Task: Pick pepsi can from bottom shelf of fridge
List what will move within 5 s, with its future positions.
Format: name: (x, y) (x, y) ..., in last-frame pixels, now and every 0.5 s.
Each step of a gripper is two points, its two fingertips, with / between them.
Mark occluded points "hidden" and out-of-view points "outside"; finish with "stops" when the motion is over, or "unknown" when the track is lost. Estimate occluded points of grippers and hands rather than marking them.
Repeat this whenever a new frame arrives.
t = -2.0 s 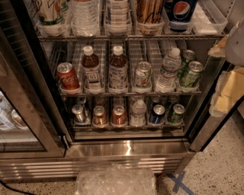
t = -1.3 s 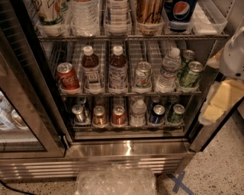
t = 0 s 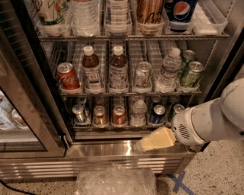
robot gripper: (138, 147)/(164, 130) (136, 146)/(161, 131) (130, 148)/(153, 141) (125, 149)/(149, 151) (126, 143)/(152, 151) (128, 138)/(155, 152) (132, 134)/(161, 150) (135, 132)/(166, 147) (140, 130)/(173, 142) (145, 126)/(180, 135) (145, 124)/(183, 129)

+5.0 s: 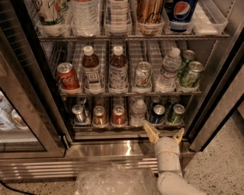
robot gripper: (145, 124)/(183, 129) (145, 124)/(183, 130) (144, 125)/(184, 131) (149, 124)/(177, 128) (151, 126)/(175, 129) (152, 126)/(176, 127) (153, 126)/(174, 126) (150, 122)/(171, 122) (148, 118)/(167, 118) (148, 116)/(168, 115) (148, 113)/(168, 113)

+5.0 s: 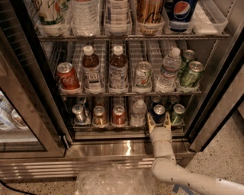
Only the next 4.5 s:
blue Pepsi can: (158, 114) (158, 114) (158, 113) (158, 112) (161, 106) (158, 110) (155, 118) (153, 122) (145, 132) (144, 136)
second blue Pepsi can: (154, 104) (154, 104) (154, 104) (154, 104) (154, 105) (155, 109) (157, 114) stops
robot gripper: (148, 113)/(168, 113) (148, 111)/(167, 110) (148, 111)/(167, 110) (149, 109)/(167, 108) (151, 104)/(171, 103) (147, 109)/(168, 107) (144, 119)/(165, 116) (142, 123)/(162, 120) (133, 134)/(154, 130) (131, 139)/(155, 134)

